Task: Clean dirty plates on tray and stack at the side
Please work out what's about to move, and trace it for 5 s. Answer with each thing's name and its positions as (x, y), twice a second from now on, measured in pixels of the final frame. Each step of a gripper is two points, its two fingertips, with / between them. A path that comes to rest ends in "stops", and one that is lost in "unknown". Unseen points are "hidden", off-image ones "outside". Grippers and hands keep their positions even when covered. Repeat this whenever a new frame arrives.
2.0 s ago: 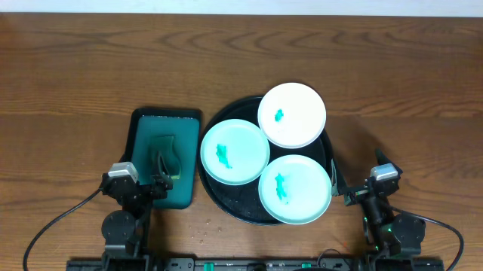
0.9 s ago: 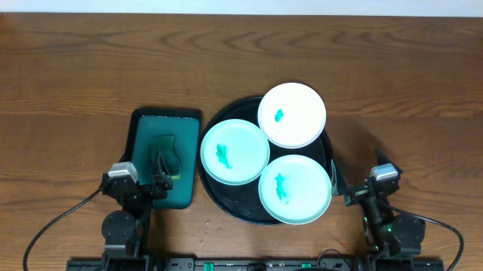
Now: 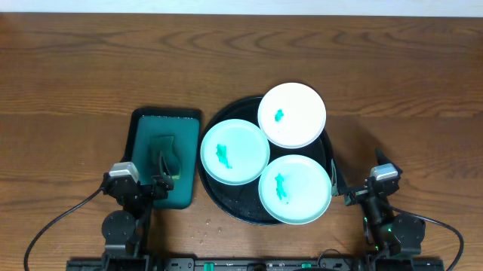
left gripper: (162, 154)/(125, 154) (170, 152)/(136, 152) (168, 143)/(136, 147) (168, 144)/(136, 148) (169, 144)/(136, 148) (168, 143)/(135, 147) (166, 141)/(134, 146) (166, 141)/(134, 146) (171, 148)/(139, 153) (174, 154)/(145, 160) (171, 152)/(147, 157)
right gripper: (333, 160)/(377, 149) (333, 160)/(377, 149) (333, 160)/(377, 149) (331, 160)/(376, 149) (325, 161)/(367, 146) (300, 162)/(325, 137) (275, 163)/(282, 128) (254, 164)/(247, 121) (249, 170)/(243, 123) (247, 177)/(241, 127) (248, 178)/(242, 129)

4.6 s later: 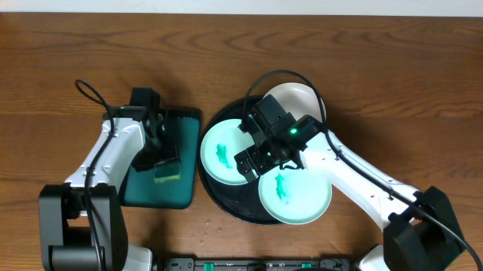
green sponge: (165, 159) (163, 156) (160, 153) (156, 147) (147, 129) (152, 141) (155, 148) (155, 145) (159, 156) (157, 154) (148, 132)
left gripper: (174, 155)/(146, 160) (170, 152)/(147, 156) (166, 149)/(148, 152) (162, 144)/(147, 146) (155, 131)/(140, 133) (159, 139)/(145, 141) (162, 143)/(147, 145) (162, 142)/(147, 144) (166, 151)/(151, 153) (165, 149)/(150, 151) (156, 136)/(142, 138)
right gripper: (248, 178)/(242, 129) (248, 178)/(242, 129) (248, 178)/(242, 129) (247, 177)/(242, 129) (247, 176)/(242, 127) (255, 163)/(251, 125) (261, 153)/(261, 134) (258, 147)/(263, 139) stops

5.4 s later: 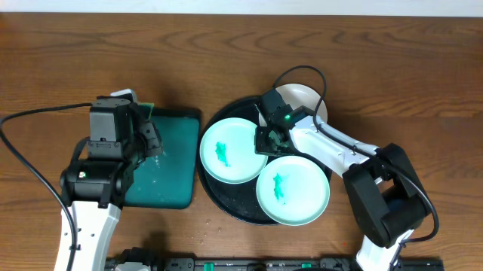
green sponge: (143, 123) (167, 134) (191, 144) (215, 154) (238, 155) (238, 154) (223, 151) (212, 150) (227, 155) (244, 154) (246, 148)
left gripper: (152, 129)/(138, 132) (175, 137)/(161, 138) (197, 145)/(184, 145) (220, 152)/(207, 151) (242, 152)/(229, 152) (242, 150)/(229, 151) (229, 148)/(216, 148) (219, 147)/(206, 147) (234, 150)/(220, 150) (249, 149)/(237, 150) (250, 144)/(238, 146)

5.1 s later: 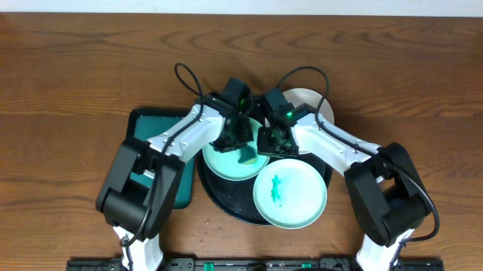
green sponge: (246, 148) (210, 148) (179, 148) (173, 150) (167, 151) stops
mint green plate: (236, 148) (236, 148) (236, 148) (236, 150) (235, 151) (233, 155) (239, 154) (245, 151) (252, 153) (266, 155) (254, 146)
white plate: (300, 120) (298, 120) (297, 119) (295, 118) (294, 116) stops
left gripper: (251, 144)/(238, 145) (217, 143)/(203, 144) (187, 142)/(172, 143) (183, 142)/(162, 144) (179, 141)/(153, 145) (170, 137)/(138, 144) (166, 141)/(134, 149) (166, 143)/(134, 150) (165, 143)/(134, 150) (164, 142)/(132, 148) (139, 140)/(107, 154)
right gripper: (260, 146)/(266, 142) (260, 146)/(266, 142) (260, 146)/(266, 142) (259, 147)/(266, 142) (259, 147)/(266, 143) (258, 149)/(265, 145) (269, 150)/(275, 147) (280, 149)/(285, 147) (285, 150)/(291, 148) (294, 149)/(300, 146) (282, 138)/(288, 136)

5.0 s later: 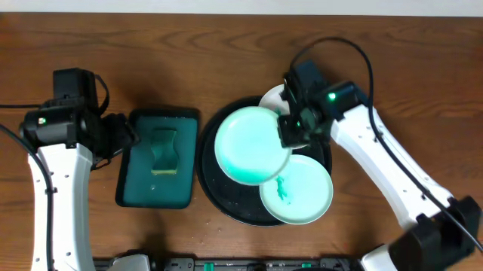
mint green plate: (253, 145) (223, 129) (195, 119) (168, 109) (155, 105) (159, 107) (163, 114) (184, 117) (232, 90) (338, 63) (412, 89)
left gripper: (137, 140)/(106, 154) (123, 142)/(93, 161) (109, 144)/(80, 174) (102, 145)/(74, 179) (102, 145)/(74, 179) (102, 145)/(74, 179) (102, 145)/(74, 179) (102, 144)/(74, 179) (108, 141)/(79, 174) (132, 133)/(103, 156) (160, 131)/(128, 148)
right gripper: (281, 137)/(288, 135) (246, 118)/(253, 117) (212, 113)/(218, 110) (177, 106)/(183, 104) (157, 103)/(163, 101) (164, 107)/(170, 104) (169, 114)/(175, 110) (195, 112)/(201, 109) (257, 81)/(263, 80) (371, 63)/(376, 66) (442, 97)/(446, 101)

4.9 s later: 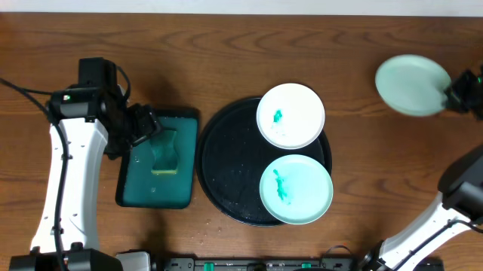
mint green plate: (413, 85) (408, 106) (404, 115) stops
white plate: (291, 116) (291, 116) (291, 116) (291, 116) (288, 114) (284, 111) (275, 114) (258, 127) (253, 138) stops
right gripper: (444, 93)/(448, 98) (433, 112)/(440, 115) (407, 108)/(417, 104) (345, 94)/(363, 61) (325, 97)/(340, 69) (316, 104)/(325, 89) (304, 111)/(309, 105) (287, 119)/(292, 115) (282, 130)/(286, 125) stops

